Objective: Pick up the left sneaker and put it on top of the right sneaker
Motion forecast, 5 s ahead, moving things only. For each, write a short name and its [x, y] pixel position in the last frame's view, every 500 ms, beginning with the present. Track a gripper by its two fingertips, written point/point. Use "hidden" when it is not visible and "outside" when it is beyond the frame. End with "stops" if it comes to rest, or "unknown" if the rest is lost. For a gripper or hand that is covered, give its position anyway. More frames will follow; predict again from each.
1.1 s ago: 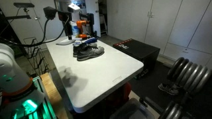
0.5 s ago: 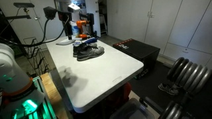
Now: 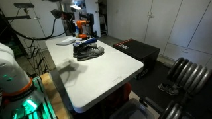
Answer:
gray and black sneaker: [84, 49] [84, 49] [84, 49] [84, 49] [84, 49] [84, 49] [84, 49] [84, 49] [81, 42] [81, 36] [83, 38]
gripper: [74, 37]/[71, 33] [80, 43]/[77, 40] [82, 45]/[78, 43] [81, 46]/[79, 45] [80, 46]/[79, 45] [80, 47]/[77, 44] [79, 47]/[78, 46] [79, 46]/[78, 46] [76, 39]/[75, 39] [74, 31]/[74, 30] [79, 34]/[79, 34]

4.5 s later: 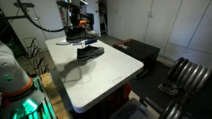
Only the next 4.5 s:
gray and black sneaker: [81, 36] [83, 38] [85, 41] [86, 43] stops
gripper: [75, 31]/[74, 30] [79, 34]/[79, 34] [82, 37]/[82, 37] [82, 39]/[81, 39] [81, 40]/[81, 40] [81, 41]/[80, 40] [82, 41]/[80, 39] [83, 40]/[80, 37] [82, 35]/[79, 31] [81, 27]/[78, 24]

